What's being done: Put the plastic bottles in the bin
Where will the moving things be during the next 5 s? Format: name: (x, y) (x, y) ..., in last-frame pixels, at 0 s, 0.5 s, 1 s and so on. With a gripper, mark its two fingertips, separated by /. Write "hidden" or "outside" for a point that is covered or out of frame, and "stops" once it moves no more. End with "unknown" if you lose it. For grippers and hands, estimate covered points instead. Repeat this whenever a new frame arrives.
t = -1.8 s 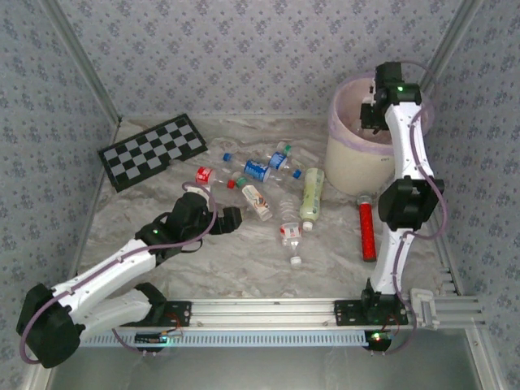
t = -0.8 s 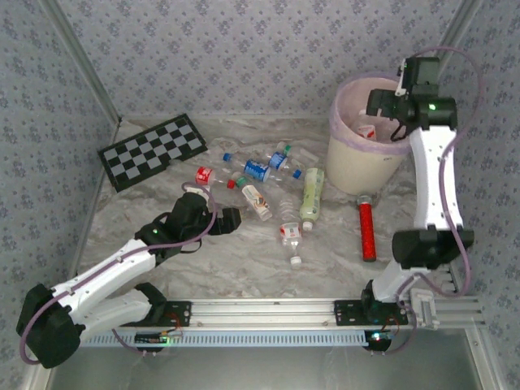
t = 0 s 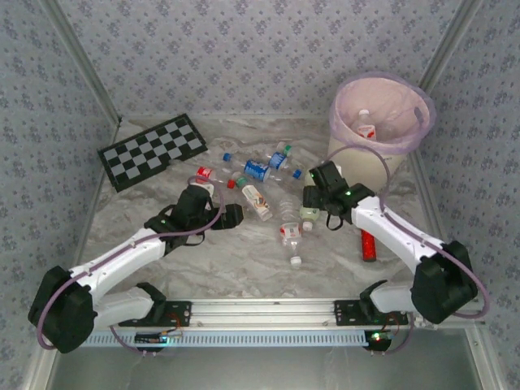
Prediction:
bottle with pale green label: (311, 197) (310, 198) (309, 198) (332, 167) (362, 128) (392, 89) (386, 106) (381, 123) stops
robot's left gripper: (215, 214)/(239, 212) (215, 213)/(240, 210) (215, 214)/(239, 211) (216, 211)/(241, 208) (220, 206)/(244, 203) (209, 210)/(234, 207) (198, 213)/(224, 210) (197, 216)/(222, 212) (199, 218)/(225, 214) (203, 217)/(228, 212) (216, 213)/(236, 205)
robot's right gripper: (311, 195)/(334, 197) (301, 194)/(323, 198) (300, 192)/(320, 196) (310, 182)/(322, 183) (326, 159)/(339, 159) (386, 90)/(401, 92) (396, 98)/(407, 100) (380, 127)/(390, 128) (367, 125)/(397, 129) (373, 101)/(408, 105) (292, 124)/(315, 111)

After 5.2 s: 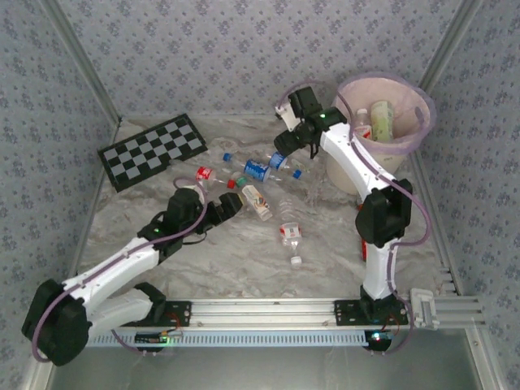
tea bottle with white picture label: (254, 198) (255, 198) (256, 198) (257, 195) (263, 182) (278, 195) (292, 181) (307, 158) hidden hidden (393, 131)
robot's left gripper: (224, 213)/(241, 201) (243, 215)/(259, 202) (255, 210)/(270, 198) (257, 209)/(270, 202) (259, 202)/(269, 207) (272, 209)/(279, 217) (274, 206)/(284, 217) (262, 201)/(281, 214) (256, 205)/(277, 216) stops
robot's right gripper: (283, 146)/(303, 133) (288, 146)/(314, 136) (308, 168)/(336, 160) (312, 177)/(341, 172) (286, 175)/(305, 173) (279, 163)/(296, 162) (289, 159)/(296, 158) (369, 89)/(383, 86) (408, 73)/(423, 73) (405, 92)/(418, 92) (393, 106)/(405, 106)

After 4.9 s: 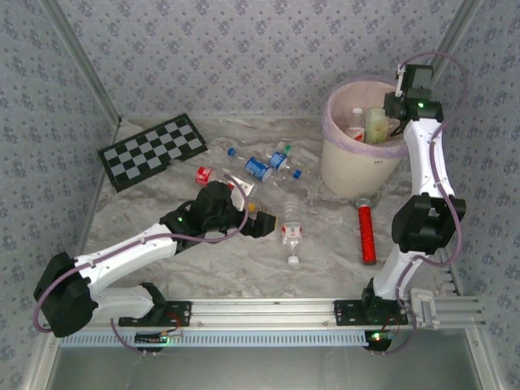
bottle with pale green label: (375, 128) (371, 131) (369, 133) hidden (367, 132) (368, 132) (369, 132) (370, 132) hidden hidden (364, 136)
tea bottle with white picture label: (394, 130) (391, 134) (392, 140) hidden (393, 141) (394, 141) (395, 141) (396, 141) hidden hidden hidden
clear bottle with green cap: (301, 154) (299, 153) (299, 153) (299, 153) (299, 153) (299, 153) (298, 153) (298, 153) (312, 114) (323, 84) hidden
robot's left gripper: (255, 208)/(276, 219) (255, 210)/(276, 221) (253, 209)/(275, 219) (239, 205)/(263, 209) (220, 213)/(244, 212) (215, 213)/(238, 211) stops
robot's right gripper: (394, 104)/(406, 105) (383, 113)/(403, 114) (367, 100)/(395, 99) (312, 114)/(338, 106) (283, 151)/(295, 143) (292, 156)/(308, 147) (288, 157)/(304, 150) (289, 156)/(301, 151) (280, 130)/(292, 122) (340, 87)/(357, 82) (388, 102)/(402, 102)

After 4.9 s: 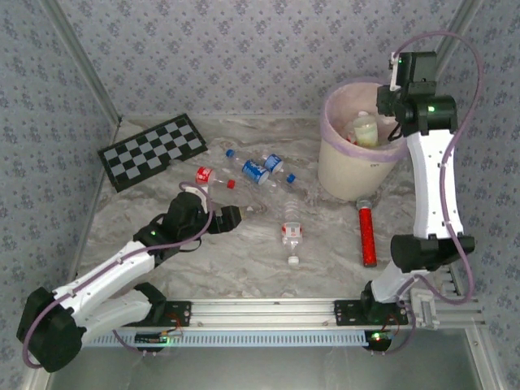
bottle with pale green label: (366, 134) (358, 142) (359, 143) (359, 143) hidden (359, 143) stops
ribbed clear bottle with red-white label: (292, 230) (292, 230) (292, 230) (292, 230) (292, 230) (292, 230) (289, 228) (287, 222) (297, 217) (307, 220) (306, 222)
robot's left gripper: (215, 215)/(238, 212) (215, 216)/(239, 213) (215, 216)/(238, 213) (217, 215)/(241, 209) (267, 213)/(292, 216) (283, 225)/(303, 230) (281, 224)/(295, 228) (270, 217)/(282, 224) (267, 215)/(288, 228) (277, 211)/(301, 222) (291, 226)/(314, 215)
robot's right gripper: (388, 97)/(404, 96) (375, 105)/(388, 105) (367, 115)/(374, 116) (358, 114)/(385, 117) (349, 151)/(380, 157) (343, 177)/(372, 185) (337, 176)/(362, 184) (310, 188)/(329, 194) (306, 191)/(326, 197) (334, 186)/(356, 197) (339, 193)/(363, 203)

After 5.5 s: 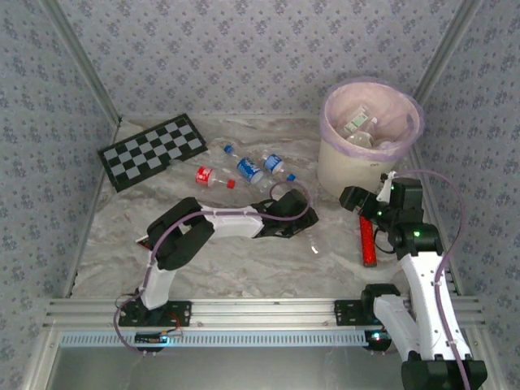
ribbed clear bottle with red-white label: (305, 224) (294, 218) (283, 211) (297, 250) (314, 271) (315, 276) (303, 261) (278, 208) (284, 206) (288, 204) (309, 176)
robot's left gripper: (300, 227)/(313, 219) (282, 199)/(297, 204) (279, 206)/(292, 219) (280, 204)/(294, 219) (298, 247)/(313, 273) (305, 265)/(326, 287) (299, 264)/(311, 276) (266, 208)/(278, 217) (278, 207)/(289, 218) (282, 208)/(292, 219) (270, 193)/(290, 211)
robot's right gripper: (345, 194)/(370, 206) (322, 192)/(339, 193) (290, 194)/(303, 188) (292, 183)/(300, 180) (341, 189)/(360, 195) (349, 197)/(375, 208) (348, 194)/(372, 205) (321, 185)/(334, 191) (296, 174)/(309, 178) (293, 173)/(303, 175) (309, 144)/(315, 144)

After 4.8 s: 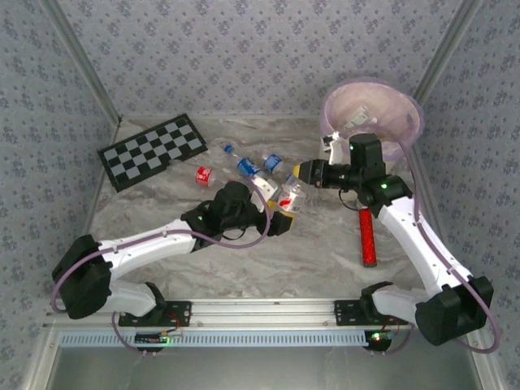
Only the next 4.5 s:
bottle with pale green label: hidden hidden (359, 143) (361, 143) (363, 142) (362, 142) (366, 151) (371, 161) hidden (371, 161)
tea bottle with white picture label: (385, 146) (385, 146) (385, 147) (383, 147) hidden hidden (387, 156) (388, 156) hidden (389, 156)
clear bottle with green cap: (355, 123) (355, 123) (354, 123) (352, 125) (351, 127) (350, 126) (344, 132) (338, 141) stops
ribbed clear bottle with red-white label: (290, 202) (338, 137) (366, 93) (350, 102) (351, 105) (356, 113) (359, 132) (360, 141) stops
cream bin with purple liner: (366, 138) (366, 138) (366, 138) (366, 138) (366, 138) (366, 138) (363, 146) (361, 154) stops
red glitter tube: (367, 234) (367, 234) (367, 234) (367, 234) (367, 234) (367, 234) (371, 239) (380, 246) (382, 246) (375, 245)
robot's left gripper: (280, 203)/(293, 217) (250, 187)/(274, 202) (235, 197)/(261, 207) (228, 200)/(255, 208) (227, 202)/(253, 210) (226, 204)/(253, 211) (219, 203)/(246, 207) (200, 202)/(227, 195) (201, 198)/(224, 183) (204, 194)/(220, 178)
robot's right gripper: (296, 170)/(301, 171) (372, 91)/(382, 91) (375, 65)/(385, 66) (356, 73)/(364, 74) (365, 81)/(372, 84) (373, 91)/(381, 95) (379, 121)/(402, 130) (378, 114)/(405, 123) (360, 136)/(384, 143) (351, 161)/(372, 165)

